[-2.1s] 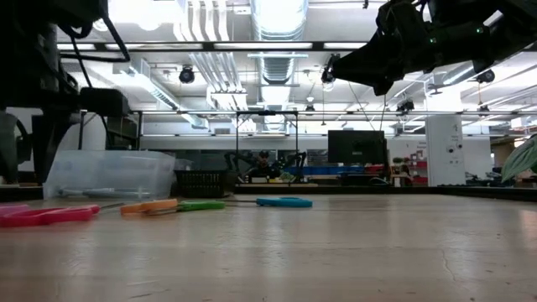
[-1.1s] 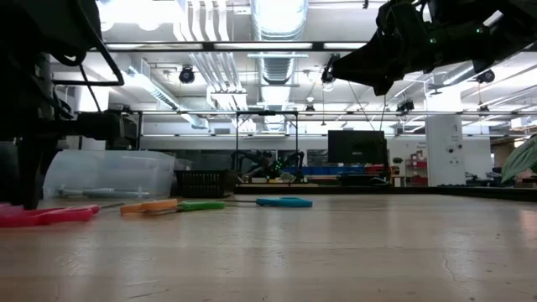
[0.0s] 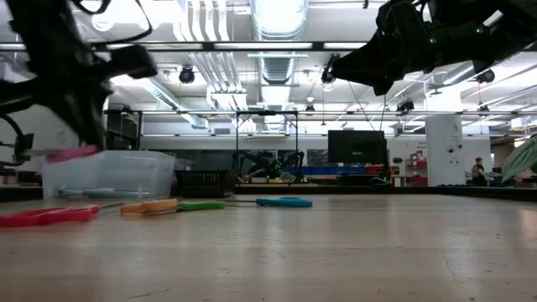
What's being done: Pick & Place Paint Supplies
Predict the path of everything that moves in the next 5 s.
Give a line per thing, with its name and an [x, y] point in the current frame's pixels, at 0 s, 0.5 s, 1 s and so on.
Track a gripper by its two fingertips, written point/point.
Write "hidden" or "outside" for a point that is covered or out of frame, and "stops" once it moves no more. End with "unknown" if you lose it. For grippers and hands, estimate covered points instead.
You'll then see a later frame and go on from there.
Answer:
pink scissors: [65, 154] [158, 113] [191, 120] [213, 137] [213, 159] [212, 175] [210, 185] stops
robot's left gripper: [98, 152]/[98, 152] [176, 109]/[176, 109] [204, 115]/[204, 114] [222, 135]/[222, 135] [222, 157]/[223, 157] [225, 175]/[225, 175] [222, 178]/[224, 178] [221, 178]/[226, 178] [222, 159]/[227, 159] [216, 133]/[222, 133] [173, 121]/[180, 120]

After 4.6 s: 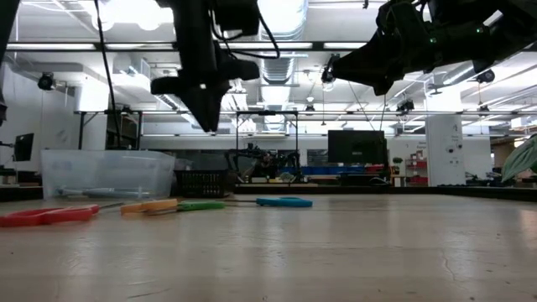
red scissors: [54, 215] [54, 215] [54, 215] [54, 215] [54, 215] [68, 204] [84, 175] [155, 136] [206, 124] [214, 141] [213, 163]
orange scissors: [145, 207] [145, 207] [145, 207] [145, 207] [145, 207] [191, 207] stops
robot's left gripper: [209, 132]/[215, 131] [160, 122]/[168, 121] [27, 145]/[39, 145] [3, 205]/[19, 205] [0, 223]/[15, 222] [12, 222]/[12, 222] [33, 183]/[33, 183] [134, 135]/[134, 135] [192, 131]/[192, 131] [194, 137]/[194, 137] [200, 163]/[201, 163]

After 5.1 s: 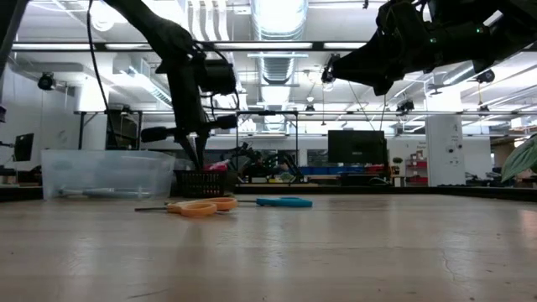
red scissors: [213, 169] [206, 182] [204, 190] stops
green scissors: hidden hidden hidden hidden hidden hidden hidden hidden hidden [177, 196] [188, 165]
orange scissors: [192, 207] [192, 207] [192, 207] [192, 207] [192, 207] [192, 207] [192, 207] [191, 208] [185, 210] stops
robot's left gripper: [199, 170]/[199, 170] [193, 178]/[193, 178] [189, 179]/[197, 178] [195, 163]/[203, 161] [181, 142]/[192, 140] [171, 166]/[183, 162] [160, 201]/[174, 198] [157, 209]/[171, 207] [162, 209]/[163, 209] [171, 204]/[171, 204] [180, 166]/[180, 166]

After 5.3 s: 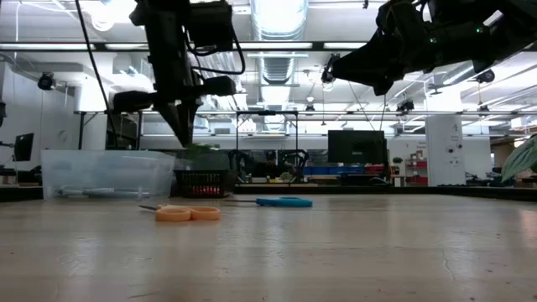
green scissors: [195, 149] [215, 133] [212, 152] [210, 166] [208, 173] [207, 178] [206, 183] hidden hidden hidden hidden
robot's left gripper: [186, 148]/[186, 148] [204, 134]/[204, 134] [203, 150]/[203, 150] [200, 168]/[200, 168] [201, 169]/[201, 169] [201, 180]/[201, 180] [203, 178]/[205, 178] [201, 176]/[208, 175] [217, 146]/[224, 144] [234, 130]/[240, 129] [243, 129]/[239, 130]

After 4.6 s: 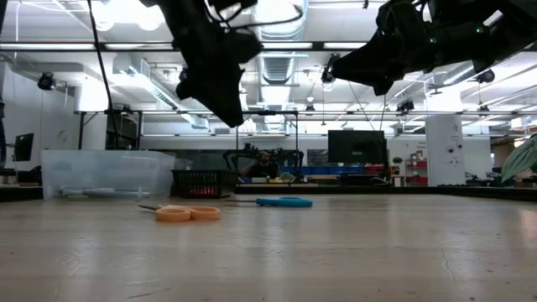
orange scissors: [183, 212] [183, 212] [183, 212] [184, 212] [185, 212] [192, 198] [209, 162] [226, 126] [226, 133] [222, 151] [220, 168]
robot's left gripper: [235, 126]/[240, 125] [241, 138]/[237, 141] [221, 176]/[212, 179] [218, 211]/[209, 216] [217, 213]/[214, 214] [217, 210]/[217, 211] [238, 164]/[238, 164] [237, 126]/[238, 126] [218, 118]/[218, 118] [213, 146]/[213, 146] [213, 171]/[213, 171]

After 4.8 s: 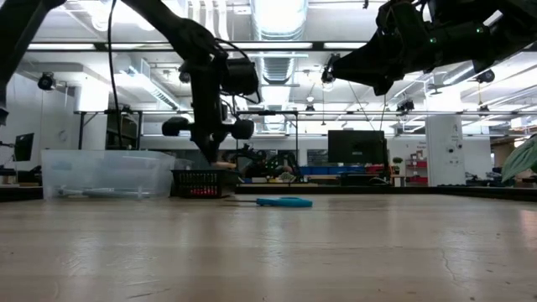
orange scissors: [221, 164] [219, 173] [218, 181] [216, 183] hidden hidden hidden hidden hidden hidden hidden
robot's left gripper: [212, 163]/[212, 163] [211, 177]/[211, 177] [211, 178]/[211, 178] [210, 179]/[213, 179] [208, 176]/[217, 177] [227, 142]/[235, 141] [282, 122]/[286, 120] [303, 162]/[305, 161] [296, 200]/[298, 201] [293, 196]/[294, 196] [288, 192]/[290, 193]

